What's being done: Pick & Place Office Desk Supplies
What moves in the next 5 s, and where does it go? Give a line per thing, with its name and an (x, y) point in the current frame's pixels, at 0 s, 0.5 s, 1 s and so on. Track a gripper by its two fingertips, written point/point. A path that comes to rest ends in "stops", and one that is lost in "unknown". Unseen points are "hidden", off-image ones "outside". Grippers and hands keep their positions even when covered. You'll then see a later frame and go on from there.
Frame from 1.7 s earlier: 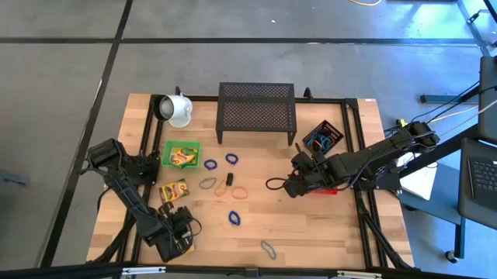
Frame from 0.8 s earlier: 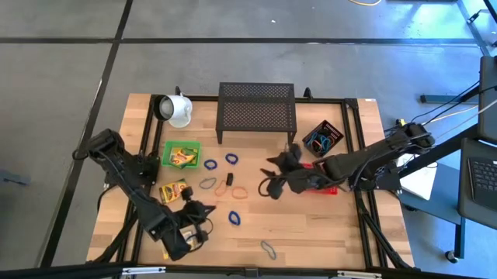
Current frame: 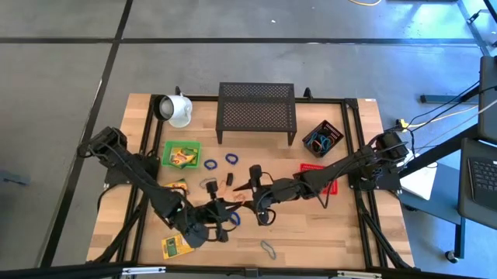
orange rubber band: (241, 199) (242, 199) (243, 199) (243, 191) hidden hidden hidden hidden (325, 130) stops
robot's left gripper: (241, 203)/(241, 204) (245, 202)/(245, 202) (245, 202)/(245, 202) (241, 197)/(243, 205) (235, 197)/(237, 206) (235, 199)/(237, 207) (235, 198)/(237, 206) (235, 198)/(237, 206) (226, 199)/(228, 207) (218, 206)/(218, 214) (233, 214)/(231, 221)
robot's right gripper: (235, 203)/(233, 191) (237, 212)/(233, 201) (234, 198)/(234, 197) (238, 179)/(238, 179) (281, 158)/(281, 157) (321, 141)/(321, 141) (325, 135)/(327, 134) (318, 137)/(328, 133) (314, 150)/(322, 145) (296, 161)/(302, 157) (273, 153)/(279, 149)

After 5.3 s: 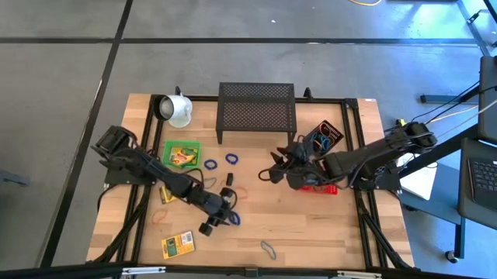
blue hair tie: (235, 218) (235, 219) (234, 216) (233, 213) (235, 212) (238, 215) (242, 217) (245, 219) (244, 217) (252, 194) hidden
robot's left gripper: (233, 218)/(230, 225) (232, 218)/(229, 224) (231, 218)/(231, 219) (240, 207)/(239, 209) (232, 229)/(231, 231) (241, 227)/(240, 229) (245, 219)/(245, 221) (246, 219)/(245, 220) (248, 212)/(245, 220) (238, 193)/(237, 205) (230, 190)/(230, 200)
robot's right gripper: (271, 152)/(277, 148) (271, 151)/(277, 147) (271, 151)/(277, 147) (266, 153)/(272, 148) (241, 214)/(237, 205) (246, 228)/(241, 220) (245, 227)/(240, 218) (244, 225)/(241, 220) (240, 219)/(239, 216) (246, 196)/(246, 194) (288, 186)/(289, 184)

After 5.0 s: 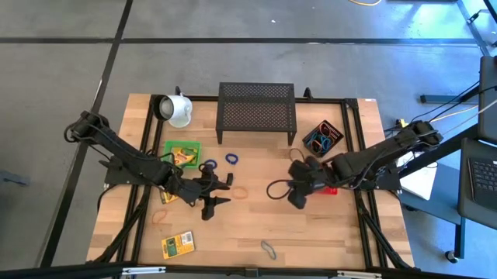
orange rubber band: (159, 216) (159, 216) (159, 216) (159, 216) (159, 216) hidden hidden hidden hidden (227, 212) (232, 210)
robot's left gripper: (230, 190)/(230, 200) (229, 192)/(229, 202) (225, 197)/(225, 207) (207, 201)/(209, 211) (172, 205)/(177, 212) (158, 211)/(164, 218) (161, 217)/(164, 221) (164, 218)/(164, 218) (183, 215)/(183, 215) (221, 215)/(221, 215) (239, 214)/(239, 214)
robot's right gripper: (288, 186)/(289, 184) (306, 176)/(308, 174) (305, 177)/(308, 175) (302, 179)/(310, 173) (301, 179)/(309, 173) (300, 178)/(308, 172) (298, 179)/(305, 173) (296, 178)/(304, 172) (286, 181)/(292, 175) (250, 192)/(253, 181) (237, 220)/(234, 208)

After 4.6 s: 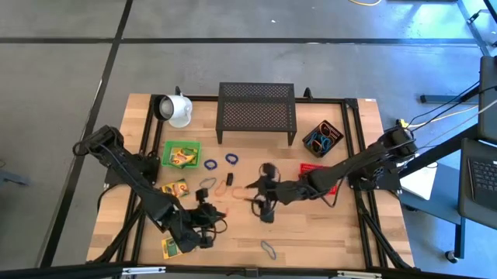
orange rubber band: (227, 212) (233, 210) (240, 207) (244, 204) (242, 200) (261, 177) hidden hidden hidden hidden (318, 144)
robot's left gripper: (226, 215)/(226, 215) (241, 212)/(241, 212) (246, 208)/(246, 209) (246, 208)/(246, 208) (243, 204)/(244, 207) (233, 194)/(235, 204) (232, 194)/(234, 204) (232, 197)/(234, 207) (232, 197)/(234, 206) (230, 193)/(232, 202) (217, 185)/(220, 193)
robot's right gripper: (244, 199)/(245, 188) (238, 220)/(234, 209) (236, 219)/(233, 207) (234, 210)/(233, 204) (232, 201)/(232, 201) (253, 179)/(253, 179) (294, 143)/(294, 143) (318, 133)/(318, 132) (317, 141)/(318, 140) (312, 141)/(320, 137) (305, 135)/(313, 130)

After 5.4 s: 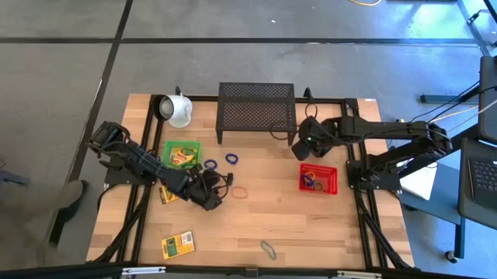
orange rubber band: hidden hidden hidden hidden (230, 179) (232, 179) (234, 178) (237, 178) (239, 177) (240, 178) (245, 175)
robot's left gripper: (216, 180)/(220, 187) (218, 178)/(222, 185) (221, 181)/(223, 184) (222, 183)/(222, 183) (226, 180)/(226, 180) (232, 175)/(232, 176) (234, 178)/(235, 178) (239, 172)/(239, 172) (239, 172)/(239, 172) (238, 168)/(240, 174) (232, 165)/(236, 176)
robot's right gripper: (300, 143)/(307, 138) (297, 151)/(304, 145) (291, 152)/(298, 145) (280, 147)/(288, 140) (257, 157)/(263, 149) (240, 186)/(241, 175) (233, 190)/(234, 178) (233, 189)/(233, 177) (233, 184)/(233, 183) stops

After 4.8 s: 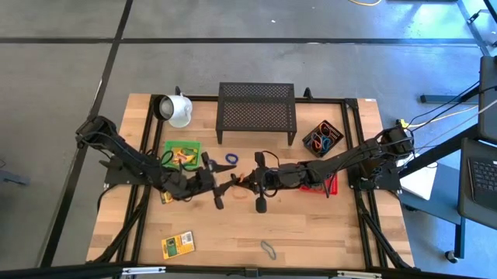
orange rubber band: (241, 178) (251, 170) hidden hidden hidden hidden hidden hidden hidden hidden hidden
robot's left gripper: (237, 167)/(240, 177) (219, 166)/(224, 177) (218, 182)/(221, 193) (219, 187)/(221, 197) (218, 186)/(221, 197) (214, 181)/(218, 191) (199, 175)/(204, 183) (196, 181)/(200, 190) (205, 185)/(207, 194) (206, 187)/(208, 191) (210, 187)/(210, 188)
robot's right gripper: (234, 184)/(234, 184) (244, 173)/(244, 173) (282, 152)/(282, 151) (313, 134)/(314, 134) (315, 140)/(316, 140) (312, 141)/(319, 139) (306, 146)/(316, 141) (311, 150)/(320, 144) (311, 150)/(320, 144) (309, 149)/(318, 143) (306, 148)/(316, 143)

